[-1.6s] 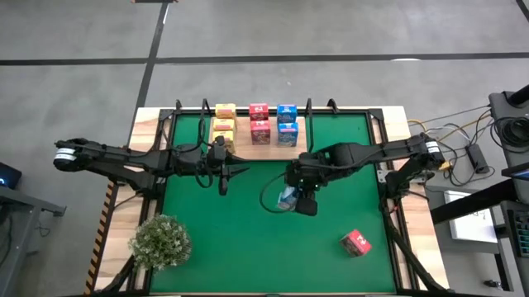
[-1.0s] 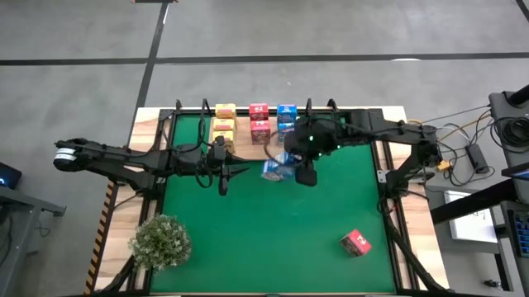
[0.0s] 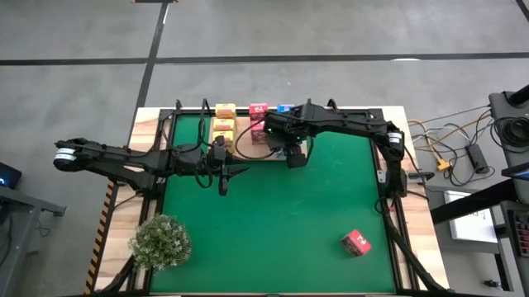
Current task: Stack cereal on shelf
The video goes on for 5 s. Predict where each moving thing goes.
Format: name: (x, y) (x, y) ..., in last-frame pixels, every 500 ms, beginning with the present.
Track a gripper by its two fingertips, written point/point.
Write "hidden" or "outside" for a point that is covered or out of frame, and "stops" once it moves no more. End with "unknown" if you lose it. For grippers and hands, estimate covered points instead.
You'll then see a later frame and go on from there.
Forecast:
robot's right gripper: (286, 149)/(284, 142) (286, 147)/(284, 139) (286, 149)/(285, 142) (284, 148)/(282, 141) (284, 148)/(283, 141) (284, 149)/(283, 140) (283, 149)/(282, 138) (282, 145)/(281, 134) (278, 141)/(277, 130) (273, 149)/(273, 144) (276, 150)/(276, 149)

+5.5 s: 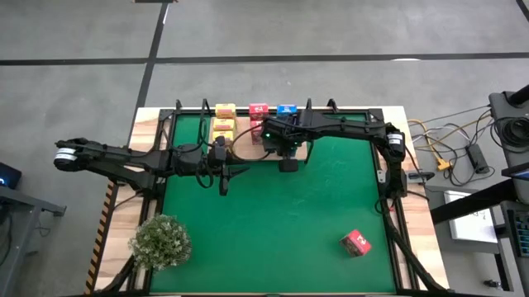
robot's left gripper: (249, 162)/(250, 167) (249, 162)/(250, 167) (249, 162)/(250, 167) (249, 162)/(250, 167) (259, 162)/(260, 167) (272, 156)/(273, 161) (274, 153)/(274, 153) (275, 147)/(275, 147) stops
robot's right gripper: (279, 150)/(279, 150) (280, 150)/(280, 149) (280, 148)/(280, 147) (277, 150)/(277, 149) (281, 148)/(281, 147) (285, 145)/(286, 144) (289, 142)/(289, 141) (295, 137)/(295, 136) stops

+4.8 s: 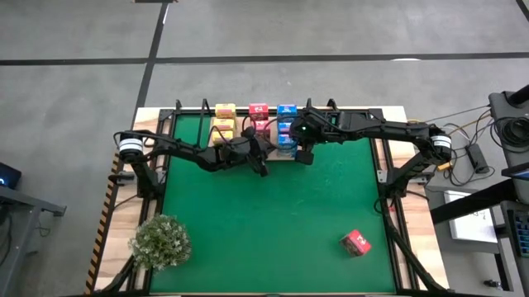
red cereal box: (355, 243) (355, 243) (355, 243) (355, 243) (355, 243) hidden hidden hidden (318, 227) (273, 195) (262, 164)
robot's left gripper: (278, 147)/(278, 147) (276, 146)/(276, 146) (277, 150)/(277, 150) (262, 164)/(262, 164) (256, 173)/(256, 173) (258, 174)/(258, 174) (260, 175)/(260, 175) (261, 176)/(261, 176) (261, 176)/(261, 176) (258, 174)/(258, 174) (252, 170)/(252, 170)
robot's right gripper: (295, 138)/(295, 137) (295, 137)/(295, 136) (293, 145)/(293, 144) (308, 194)/(308, 193) (343, 233)/(343, 233) (355, 250)/(365, 242) (353, 247)/(365, 236) (353, 246)/(361, 239) (325, 235)/(330, 228) (279, 199)/(281, 190) (268, 166)/(270, 157)

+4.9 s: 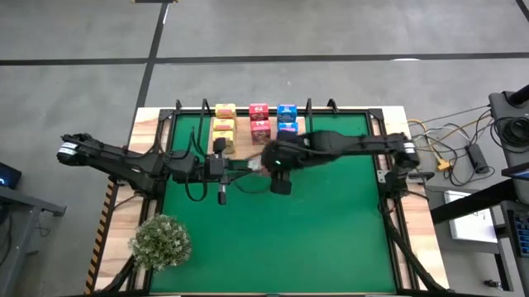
red cereal box: (262, 164) hidden hidden hidden hidden (253, 148) hidden hidden hidden hidden hidden
robot's left gripper: (252, 170)/(252, 170) (246, 168)/(246, 168) (239, 164)/(239, 164) (239, 164)/(239, 164) (239, 165)/(239, 165) (236, 158)/(236, 158) stops
robot's right gripper: (269, 171)/(270, 161) (264, 155)/(263, 146) (266, 146)/(265, 138) (264, 152)/(263, 143) (259, 150)/(258, 139) (260, 146)/(259, 134) (247, 138)/(247, 136) (250, 145)/(250, 144) (253, 141)/(253, 141) (257, 150)/(257, 150) (257, 148)/(257, 148)

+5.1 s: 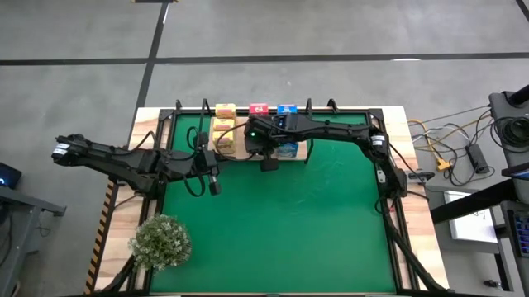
robot's right gripper: (257, 148)/(257, 148) (251, 147)/(251, 147) (255, 149)/(255, 149) (252, 149)/(252, 148) (250, 148)/(250, 147) (251, 142)/(251, 142) (262, 123)/(262, 123) (261, 126)/(261, 125) (260, 125)/(260, 125) (260, 123)/(260, 123) (259, 110)/(259, 110)

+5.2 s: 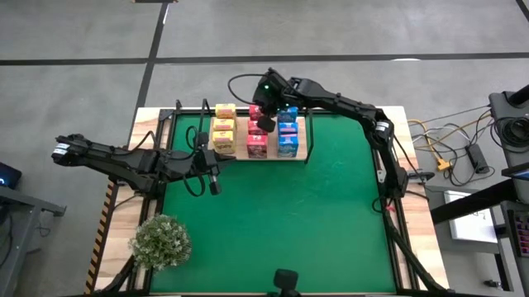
robot's right gripper: (260, 109)/(260, 109) (259, 112)/(259, 112) (260, 115)/(260, 115) (258, 105)/(258, 105) (258, 109)/(258, 109) (258, 109)/(258, 109) (259, 110)/(259, 110) (270, 119)/(270, 119) (268, 124)/(269, 124) stops

